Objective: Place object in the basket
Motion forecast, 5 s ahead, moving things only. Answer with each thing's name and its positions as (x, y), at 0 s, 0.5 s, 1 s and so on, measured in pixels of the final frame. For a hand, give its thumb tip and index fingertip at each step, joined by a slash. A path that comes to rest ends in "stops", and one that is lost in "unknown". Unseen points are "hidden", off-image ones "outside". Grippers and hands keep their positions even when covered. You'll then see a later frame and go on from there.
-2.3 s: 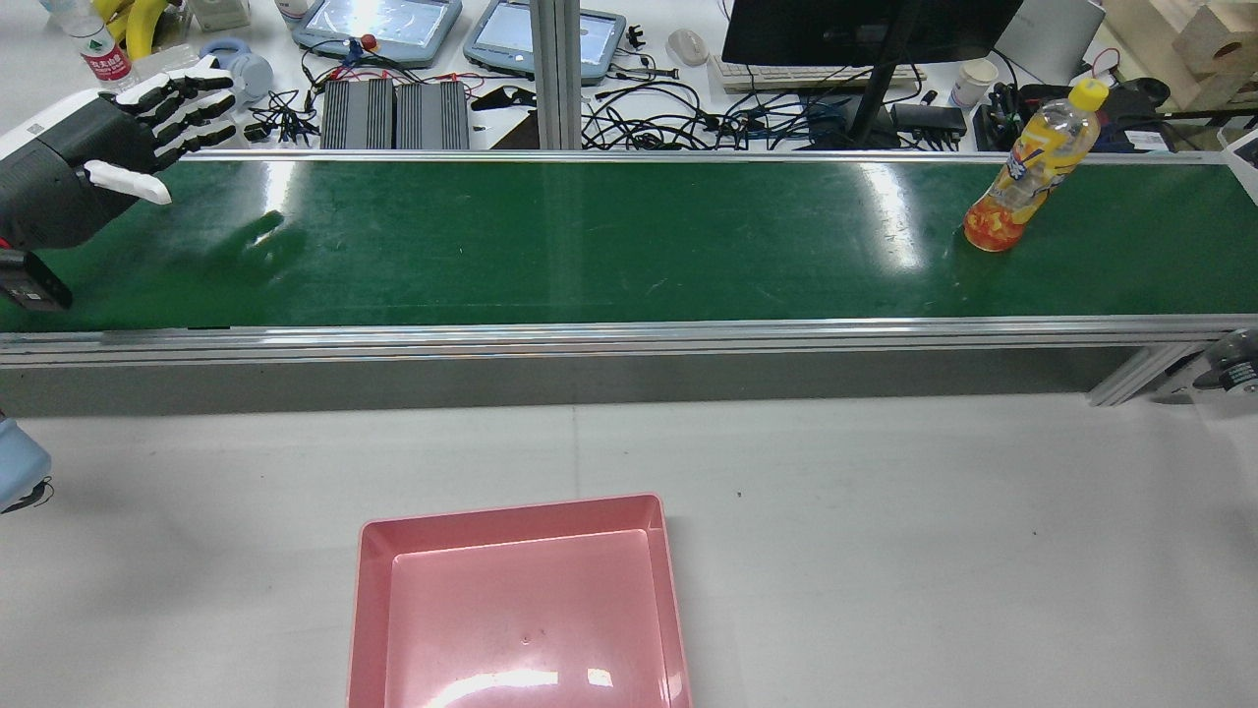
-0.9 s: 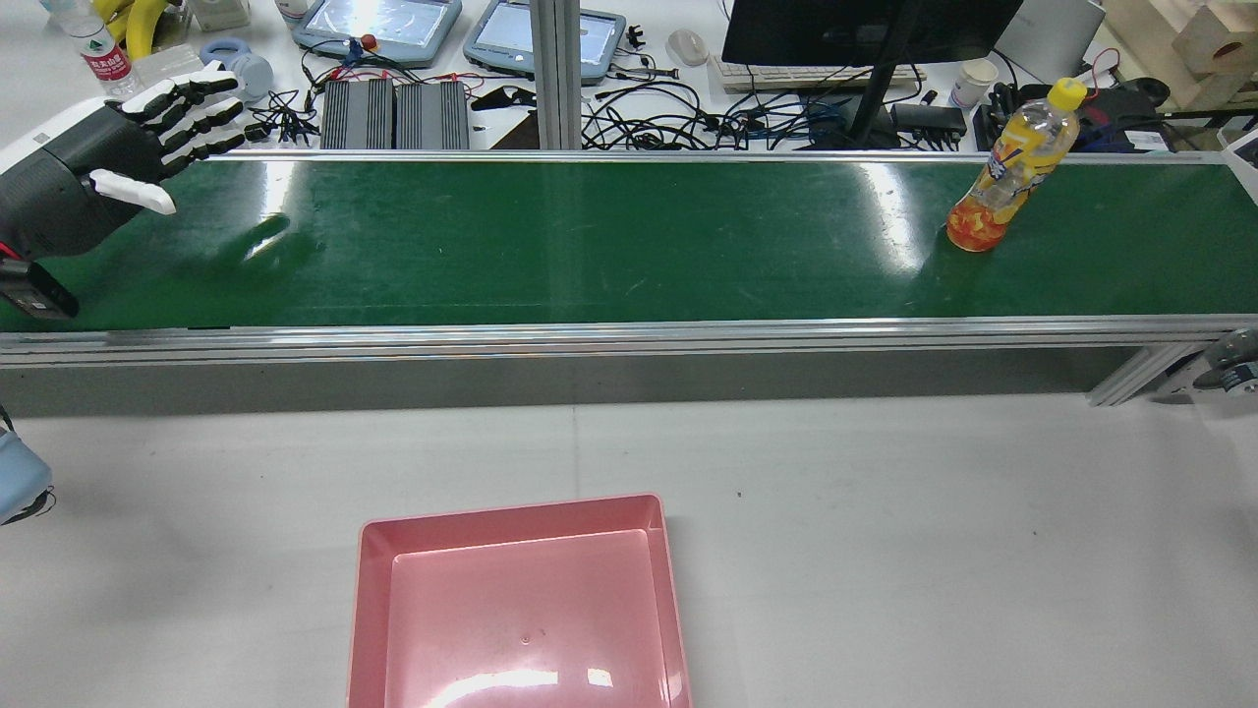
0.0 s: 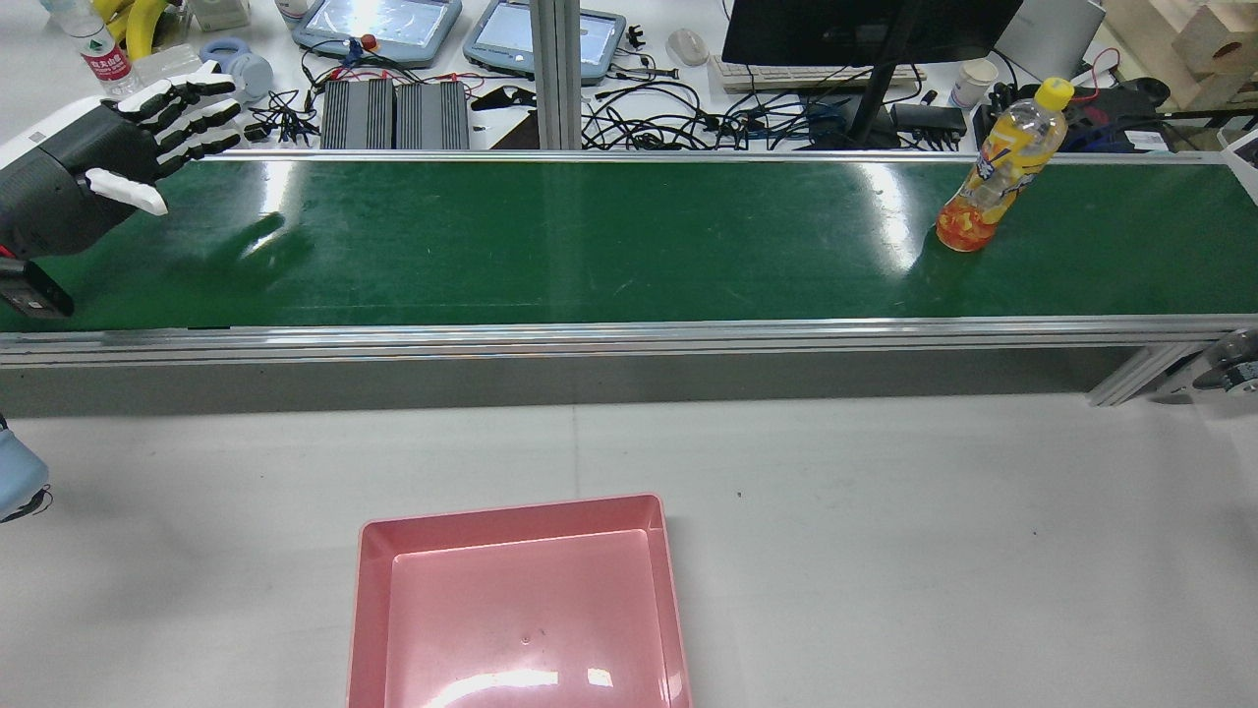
yellow-capped drink bottle: (1003, 169) (996, 169) (989, 169) (982, 169) (975, 168) (968, 167) (961, 167) (954, 167) (946, 167) (940, 167) (933, 167)
left black and white robot hand: (163, 212)/(236, 88) (165, 212)/(237, 88) (167, 212)/(238, 88) (168, 214)/(239, 90) (167, 212)/(237, 87) (163, 208)/(233, 83) (163, 207)/(235, 82) (165, 208)/(237, 81) (127, 202)/(200, 74) (109, 205)/(181, 80) (121, 216)/(190, 92)
human hand on the right: outside outside outside outside outside outside outside (708, 20)/(678, 39) (704, 40)/(678, 53) (699, 54)/(678, 61) (694, 55)/(674, 60)

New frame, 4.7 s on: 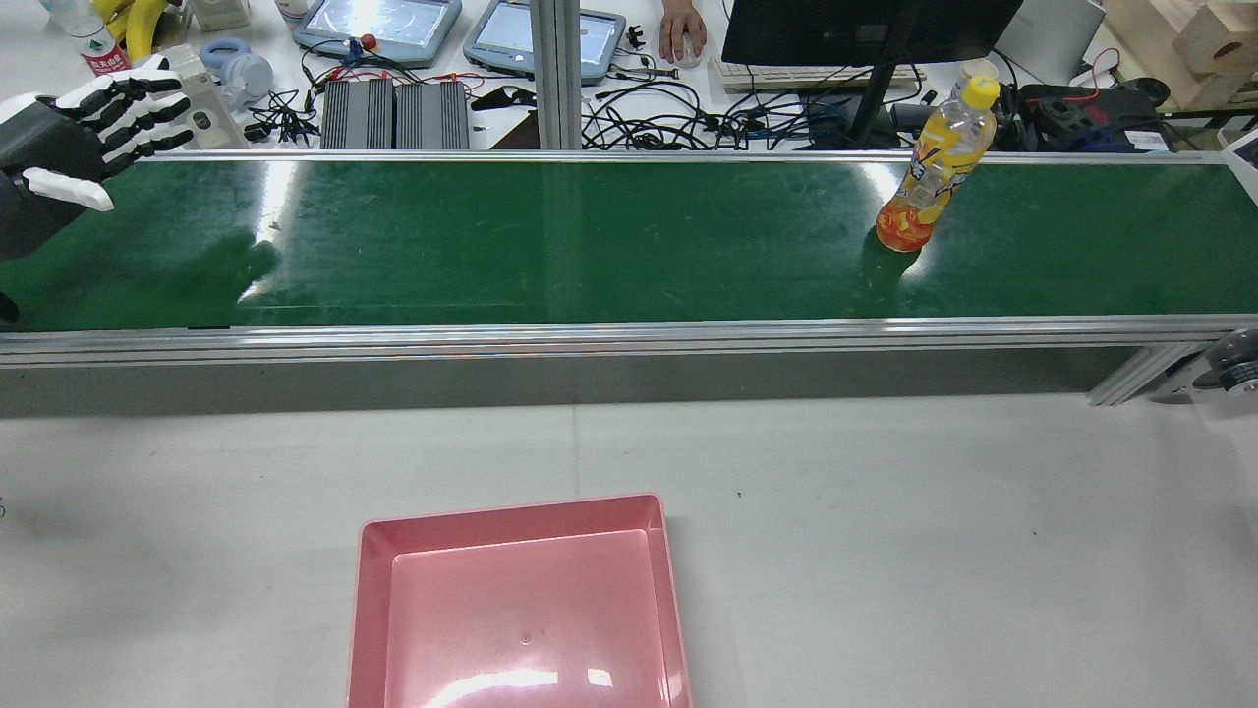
yellow-capped drink bottle: (938, 167) (930, 167) (922, 167) (914, 167) (908, 167) (901, 167) (893, 167) (887, 167) (881, 167) (874, 167) (867, 167)
left black and white robot hand: (110, 208)/(181, 85) (127, 220)/(195, 96) (137, 225)/(201, 101) (131, 224)/(194, 100) (116, 228)/(182, 104) (96, 216)/(160, 93) (81, 201)/(146, 77) stops

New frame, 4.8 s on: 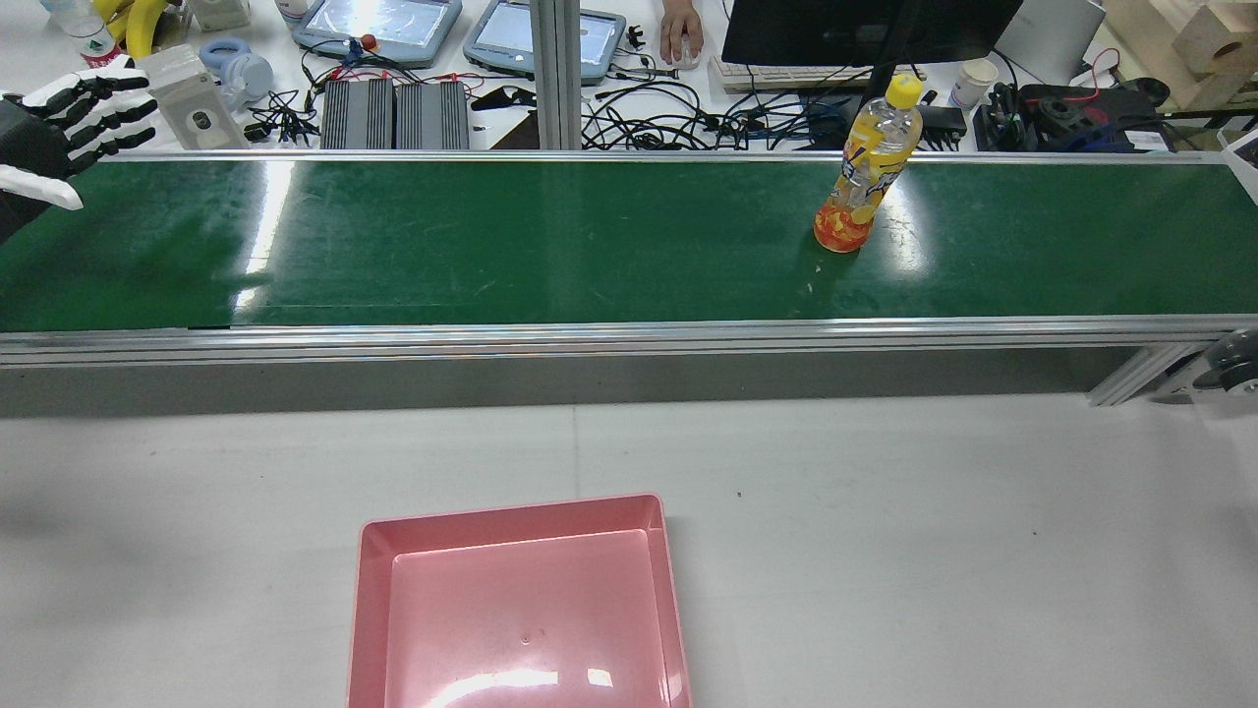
yellow-capped drink bottle: (869, 167) (863, 167) (856, 167) (849, 167) (842, 167) (835, 167) (828, 167) (820, 167) (814, 167) (807, 167) (799, 167)

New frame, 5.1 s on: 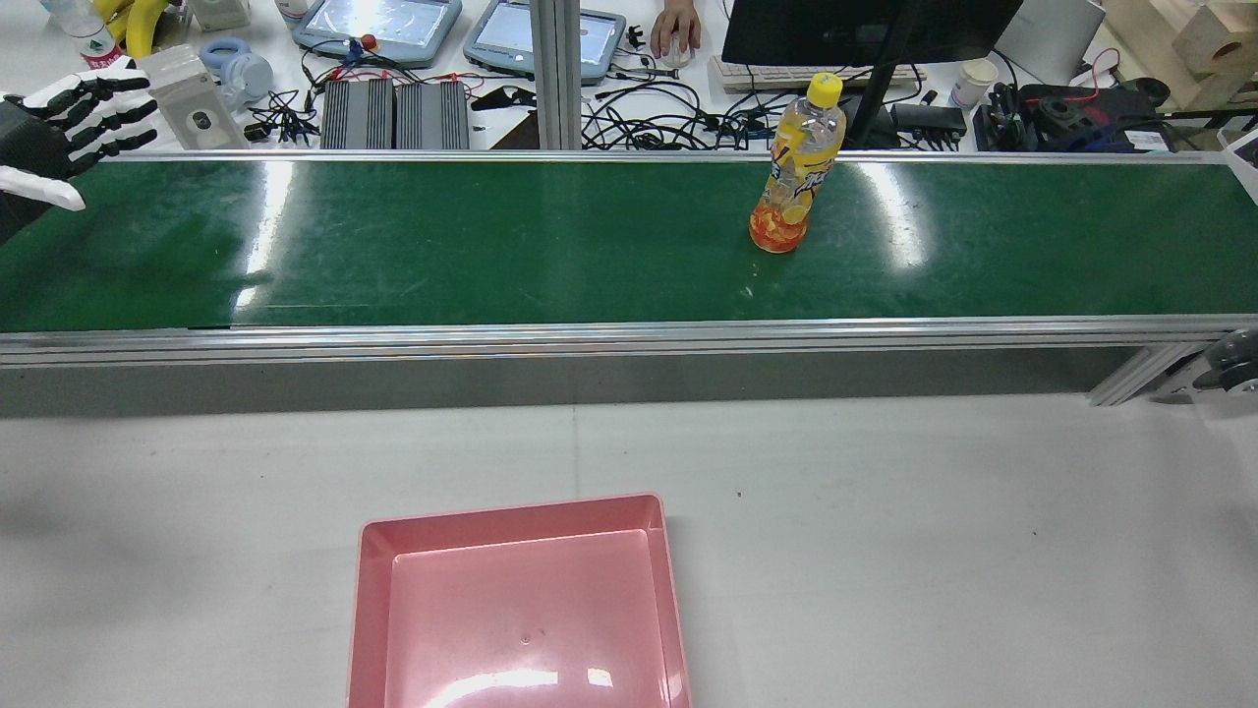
yellow-capped drink bottle: (798, 167) (792, 167) (783, 167) (775, 167) (767, 165) (759, 165) (751, 165) (745, 165) (738, 165) (732, 165) (724, 165)

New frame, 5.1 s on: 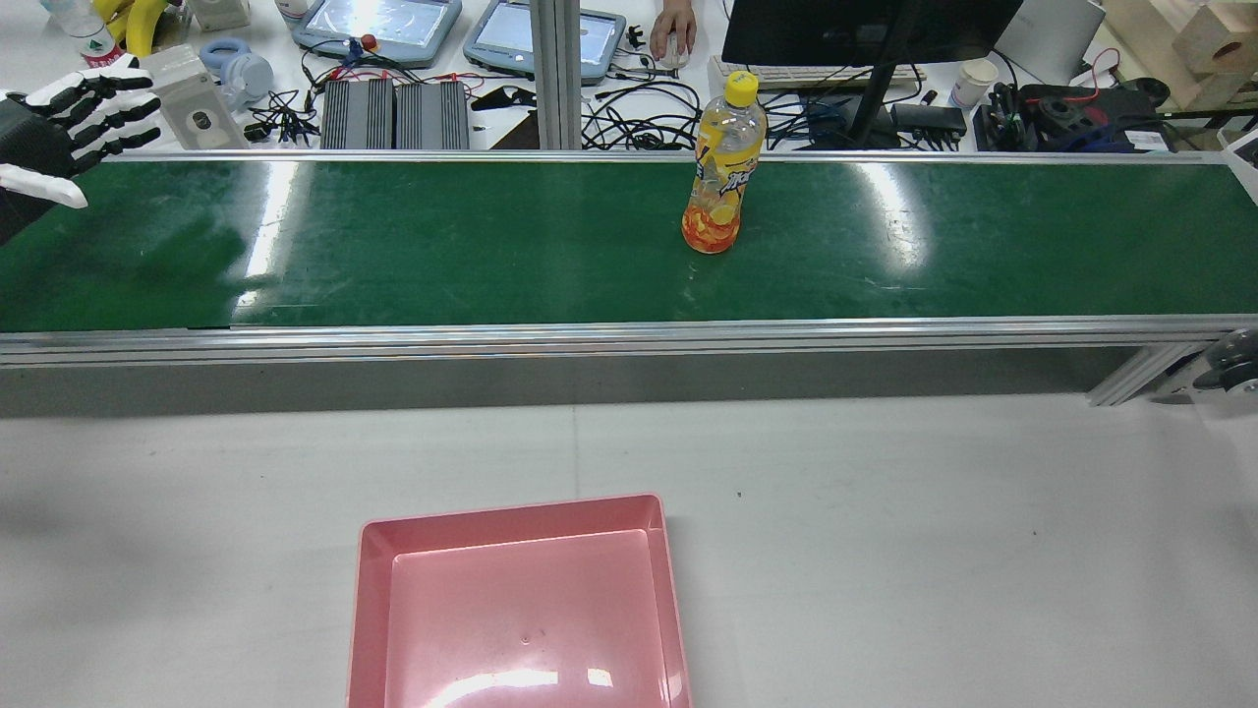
yellow-capped drink bottle: (723, 165) (716, 165) (709, 165) (702, 165) (696, 165) (688, 165) (681, 165) (673, 165) (665, 165) (657, 165) (650, 165)

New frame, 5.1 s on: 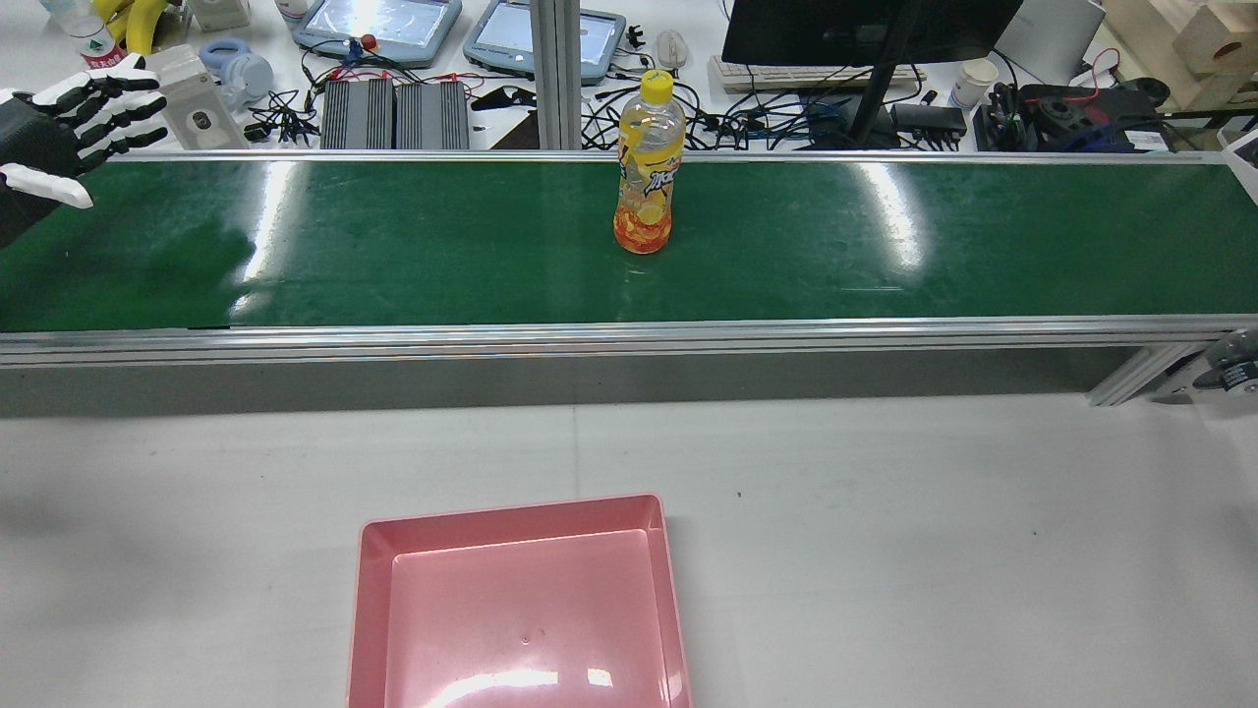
yellow-capped drink bottle: (649, 165) (641, 165) (635, 165) (627, 165) (620, 165) (614, 165) (606, 165) (598, 165) (590, 165) (583, 165) (575, 165)

